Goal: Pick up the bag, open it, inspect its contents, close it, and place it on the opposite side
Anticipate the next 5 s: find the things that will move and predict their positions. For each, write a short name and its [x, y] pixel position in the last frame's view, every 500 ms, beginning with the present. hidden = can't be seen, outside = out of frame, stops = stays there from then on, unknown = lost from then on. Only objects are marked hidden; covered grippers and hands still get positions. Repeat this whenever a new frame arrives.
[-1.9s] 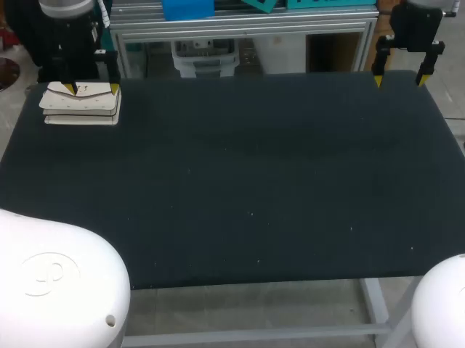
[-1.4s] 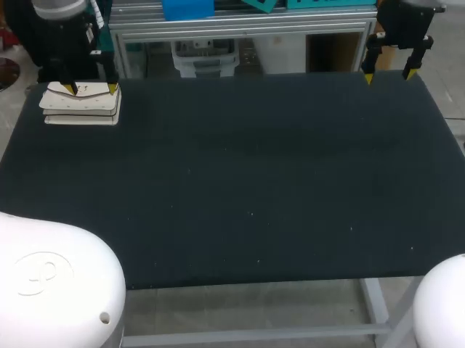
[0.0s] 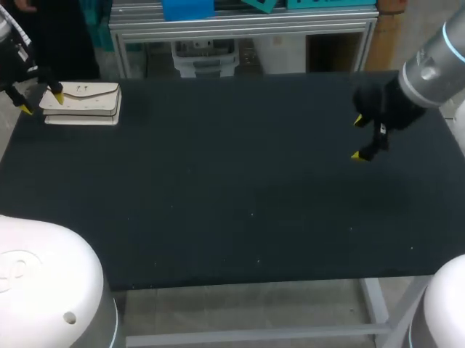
white flap handbag: [81, 104] [81, 104] [81, 104] [81, 104] [82, 104] [88, 108] [104, 119] [128, 129] [144, 137] [154, 140] [167, 144]
robot's left gripper: [44, 103] [44, 102] [43, 102] [43, 98] [47, 96] [50, 97] [68, 108] [93, 113] [113, 118] [115, 120] [133, 127]
robot's right gripper: [360, 138] [364, 137] [356, 150] [349, 158] [345, 161] [343, 161] [344, 162] [347, 157] [347, 161] [345, 163] [336, 166]

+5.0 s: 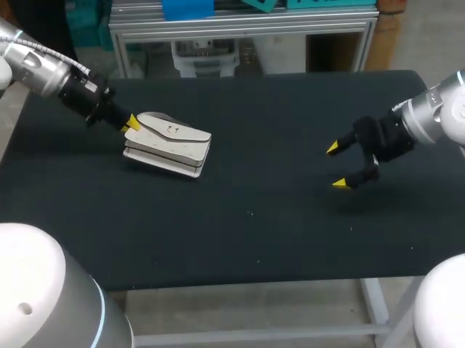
white flap handbag: [167, 144] [193, 151] [215, 160] [227, 163] [239, 167] [247, 174] stops
robot's left gripper: [133, 127] [157, 137] [183, 153] [186, 150] [205, 166] [209, 167] [202, 162] [179, 145] [177, 134] [172, 134] [180, 137]
robot's right gripper: [336, 166] [334, 165] [334, 164] [334, 164] [334, 164] [334, 164] [334, 164] [327, 156] [313, 161] [301, 165] [293, 168]

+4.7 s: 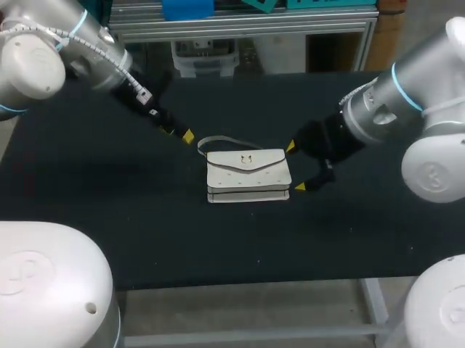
robot's left gripper: [178, 131] [178, 139] [189, 135] [192, 138] [188, 141] [187, 142] [191, 144] [199, 144] [198, 146] [214, 153] [226, 163]
robot's right gripper: [296, 166] [292, 166] [287, 168] [282, 171] [280, 173] [277, 173] [275, 177] [275, 180] stops

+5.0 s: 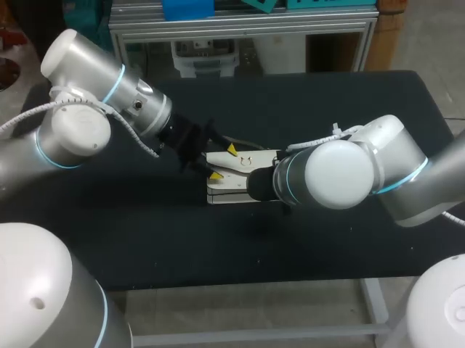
white flap handbag: [246, 175] [245, 175] [244, 174] [244, 173] [242, 174] [243, 176] [243, 176] [243, 176] [242, 175] [242, 173] [238, 165]
robot's left gripper: [226, 163] [227, 164] [230, 163] [230, 157] [224, 145] [224, 150] [229, 155] [232, 152] [232, 146] [232, 144] [232, 137]
robot's right gripper: [274, 182] [274, 182] [274, 182] [273, 181] [272, 181] [273, 182] [273, 182] [273, 182] [273, 182] [273, 182] [270, 173]

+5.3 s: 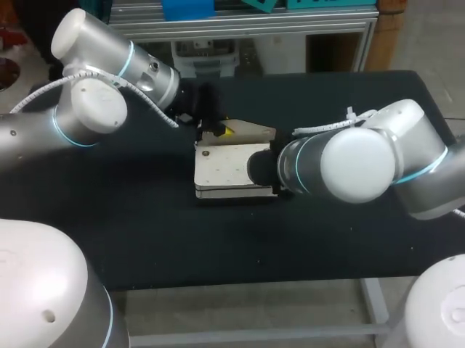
white flap handbag: [235, 161] [234, 153] [232, 144] [239, 140] [242, 146] [241, 143] [239, 137] [243, 143] [239, 142] stops
robot's left gripper: [229, 128] [225, 115] [225, 107] [229, 103] [230, 109] [230, 106] [229, 102] [232, 107] [230, 103] [230, 106] [228, 109]
robot's right gripper: [274, 164] [278, 157] [280, 147] [279, 130] [269, 126] [261, 130] [262, 140] [262, 128] [256, 135] [257, 142] [253, 142]

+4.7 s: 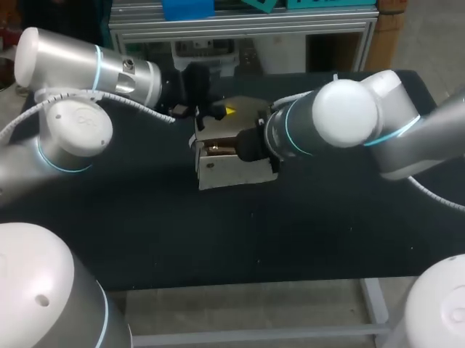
white flap handbag: [237, 143] [236, 146] [238, 146] [238, 147] [238, 147] [239, 147] [240, 148] [243, 148] [246, 149] [246, 151] [241, 163]
robot's left gripper: [230, 108] [226, 109] [225, 109] [226, 110] [226, 110] [226, 110] [227, 110] [235, 111] [234, 113] [238, 117] [234, 132]
robot's right gripper: [256, 144] [251, 142] [253, 147] [253, 147] [253, 147] [253, 146] [252, 134] [261, 124] [272, 133] [273, 145] [271, 166]

